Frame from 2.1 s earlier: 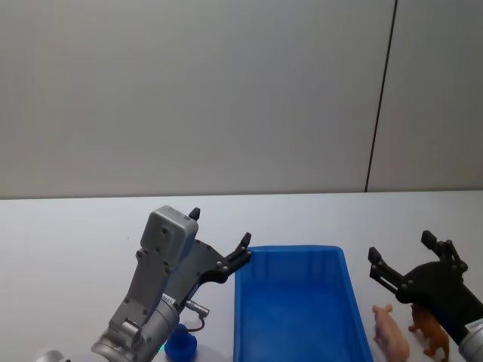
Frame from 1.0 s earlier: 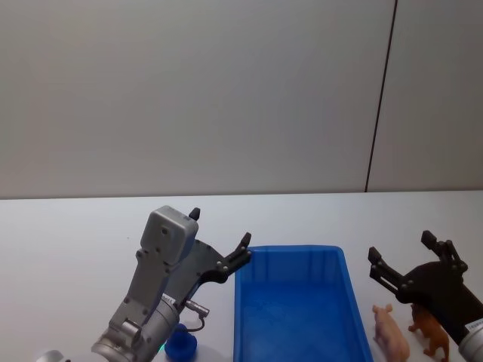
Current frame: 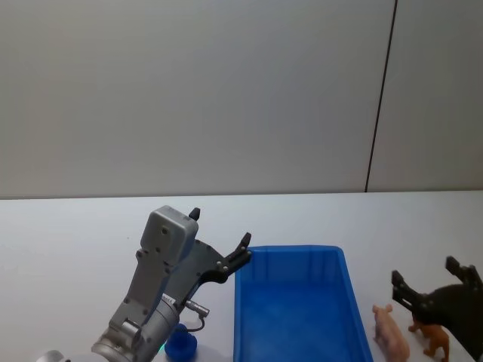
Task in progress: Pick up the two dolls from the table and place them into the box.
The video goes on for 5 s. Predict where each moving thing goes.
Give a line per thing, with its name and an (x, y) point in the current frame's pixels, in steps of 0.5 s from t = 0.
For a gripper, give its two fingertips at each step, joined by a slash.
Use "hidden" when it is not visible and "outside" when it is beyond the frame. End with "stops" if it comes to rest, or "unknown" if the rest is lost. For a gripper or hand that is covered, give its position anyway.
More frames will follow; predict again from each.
brown toy lion: (429, 326) (429, 326) (429, 326) (429, 326) (430, 324) (418, 294) (377, 274) (333, 305) (319, 332) stops
robot's right gripper: (396, 277)/(447, 263) (420, 301)/(471, 288) (426, 328)/(475, 315) (422, 341)/(459, 330) (426, 340)/(441, 336) (419, 313)/(432, 308) (375, 289)/(388, 283) (319, 292)/(334, 283) (300, 295)/(334, 275) (330, 289)/(375, 270) (368, 298)/(415, 282)

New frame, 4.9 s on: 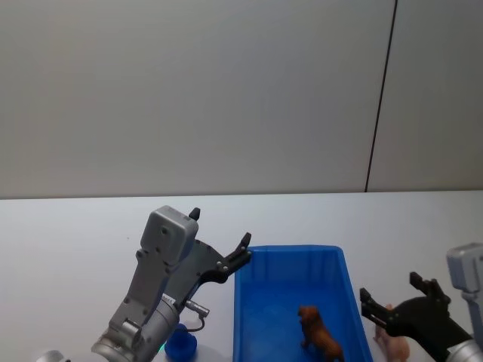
pink toy pig: (390, 334) (390, 334) (390, 334) (389, 333) (389, 313) (375, 288) (336, 273) (305, 301) (300, 306) stops
robot's right gripper: (363, 294)/(410, 278) (376, 314)/(423, 299) (369, 337)/(413, 322) (372, 345)/(398, 335) (379, 327)/(395, 321) (363, 299)/(379, 292) (323, 273)/(338, 265) (296, 260)/(323, 244) (297, 255)/(339, 233) (337, 258)/(383, 242) (360, 264)/(408, 250)

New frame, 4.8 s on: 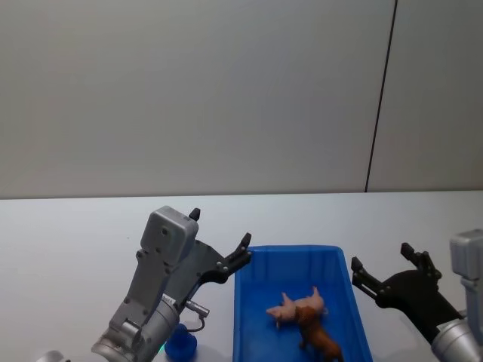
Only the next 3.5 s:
blue pawn-shaped toy: (180, 344) (180, 344) (180, 344) (180, 344) (179, 344) (180, 340) (192, 322) (220, 287)
robot's left gripper: (196, 212)/(244, 236) (180, 228)/(229, 248) (162, 263)/(210, 279) (150, 301)/(197, 315) (156, 324)/(190, 335) (166, 329)/(182, 333) (181, 309)/(193, 313) (214, 272)/(222, 276)
robot's right gripper: (354, 262)/(401, 248) (365, 265)/(413, 252) (369, 266)/(417, 253) stops

